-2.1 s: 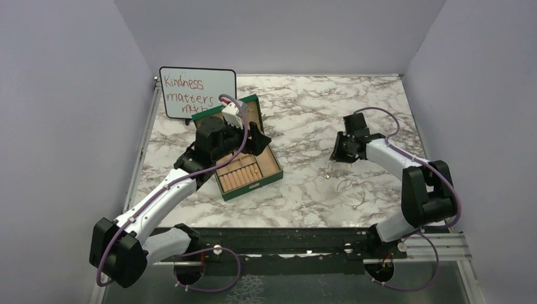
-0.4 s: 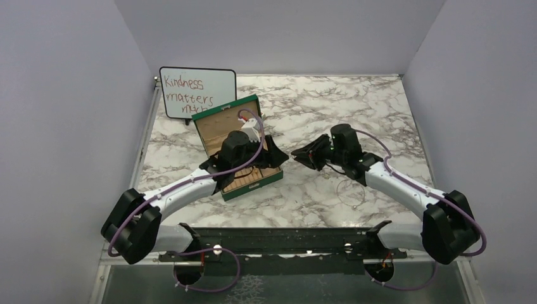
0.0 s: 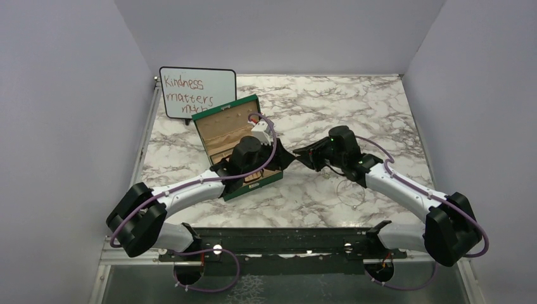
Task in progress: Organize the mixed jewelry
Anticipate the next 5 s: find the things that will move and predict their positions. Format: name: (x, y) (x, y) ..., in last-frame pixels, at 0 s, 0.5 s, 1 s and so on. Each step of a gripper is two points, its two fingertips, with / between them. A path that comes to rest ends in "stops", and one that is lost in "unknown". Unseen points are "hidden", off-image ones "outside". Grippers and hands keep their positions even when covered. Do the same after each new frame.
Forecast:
robot's left gripper: (285, 155)/(294, 156) (288, 152)/(294, 153) (290, 153)/(295, 153) (294, 151)/(294, 151) (289, 152)/(289, 152) (255, 159)/(255, 159) (246, 173)/(246, 173) stops
robot's right gripper: (295, 151)/(296, 156) (295, 150)/(296, 155) (294, 149)/(295, 154) (293, 148)/(294, 153) (295, 145)/(300, 159) (307, 150)/(314, 162) stops

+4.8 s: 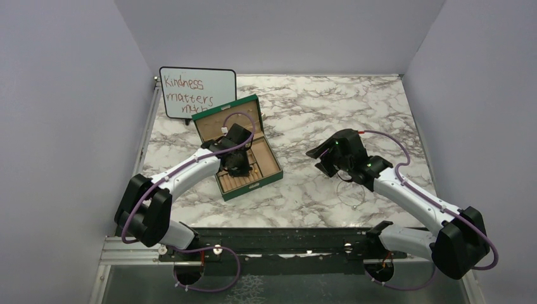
robot's left gripper: (248, 174)/(248, 174) (246, 173)/(250, 172) (246, 173)/(247, 173) (246, 173)/(246, 172) (245, 171)/(248, 170) (244, 170)/(245, 170) (245, 170)/(246, 170) (242, 168)/(246, 167) (236, 150)/(252, 148) (242, 141)/(264, 143) (242, 143)/(264, 145)
robot's right gripper: (308, 153)/(316, 163) (308, 153)/(316, 164) (308, 153)/(316, 164) (308, 153)/(316, 163) (309, 153)/(316, 163) (309, 154)/(316, 164) (309, 154)/(316, 165) (309, 156)/(318, 165) (328, 149)/(340, 156) (345, 157)/(352, 161) (345, 160)/(352, 164)

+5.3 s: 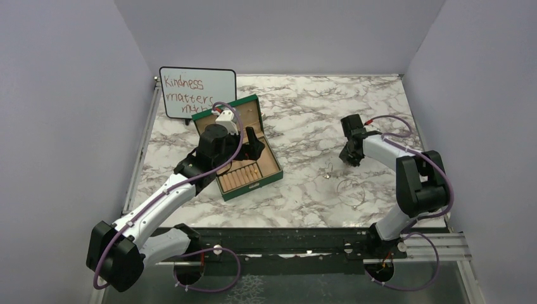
small gold ring: hidden hidden hidden (335, 151) (315, 138) (307, 127) (306, 124) (306, 123) (305, 123) (301, 124) (299, 122)
robot's left gripper: (242, 143)/(264, 145) (242, 143)/(264, 145) (242, 143)/(264, 145) (247, 143)/(268, 146) (270, 139)/(283, 138) (288, 124)/(294, 122) (301, 120)/(301, 120) (306, 119)/(305, 120) (305, 119)/(305, 119) (296, 118)/(296, 118) (295, 120)/(295, 120)
robot's right gripper: (346, 160)/(350, 163) (349, 158)/(352, 160) (349, 157)/(349, 157) (339, 149)/(339, 149) (313, 138)/(313, 138) (306, 125)/(306, 125) (308, 120)/(308, 120) (309, 119)/(309, 119) (310, 120)/(309, 120) (306, 122)/(304, 123) (301, 120)/(301, 120)

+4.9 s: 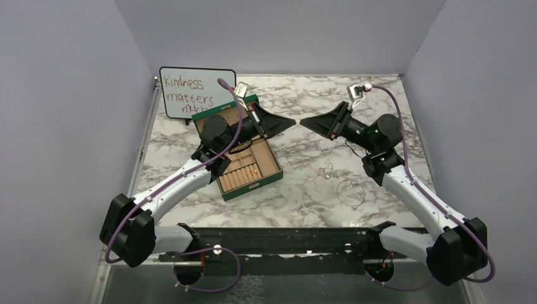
small gold ring: (299, 122) (298, 122) (290, 130) (284, 134) hidden hidden hidden hidden hidden hidden hidden
robot's left gripper: (295, 120)/(295, 120) (295, 121)/(295, 121) (285, 129)/(291, 127) (225, 134)/(243, 128) (195, 132)/(216, 124) stops
robot's right gripper: (302, 120)/(302, 121) (300, 120)/(300, 120) (299, 125)/(299, 125) (268, 151)/(268, 151) (242, 166)/(242, 166) (244, 170)/(244, 170) stops

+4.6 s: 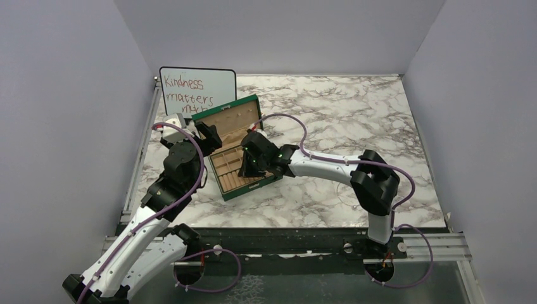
robot's left gripper: (192, 133)/(213, 125) (192, 134)/(213, 125) (192, 134)/(214, 126) (192, 134)/(214, 126) (192, 134)/(214, 126) (192, 134)/(214, 126) (192, 134)/(214, 126) (192, 134)/(214, 126) (192, 134)/(214, 126) (193, 134)/(214, 126) (197, 144)/(221, 135)
robot's right gripper: (240, 175)/(240, 175) (241, 173)/(241, 173) (241, 172)/(241, 172) (240, 173)/(240, 173) (238, 172)/(238, 172) (238, 172)/(238, 172) (239, 175)/(239, 175) (239, 174)/(239, 174) (243, 172)/(243, 173) (242, 170)/(246, 171) (256, 150)/(263, 152)

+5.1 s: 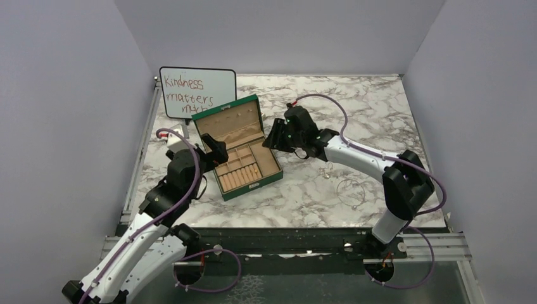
green jewelry box: (239, 148) (244, 147) (251, 146) (257, 144) stops
small gold ring: (254, 171) (258, 171) (264, 171) (268, 171) (268, 171) hidden hidden hidden hidden (268, 171) (268, 171)
robot's left gripper: (201, 152)/(224, 143) (208, 181)/(229, 169) (221, 177)/(242, 169) (228, 174)/(241, 169) (227, 174)/(237, 171) (226, 175)/(236, 171) (226, 174)/(236, 171) (225, 174)/(235, 171) (225, 174)/(235, 171) (222, 164)/(239, 159) (229, 153)/(252, 152)
robot's right gripper: (263, 145)/(272, 147) (269, 155)/(275, 154) (287, 159)/(289, 159) (280, 152)/(286, 152) (252, 166)/(254, 166) (251, 168)/(253, 167) (252, 169)/(253, 169) (253, 170)/(254, 170) (252, 170)/(254, 170) (255, 155)/(264, 154) (326, 154)/(337, 158)

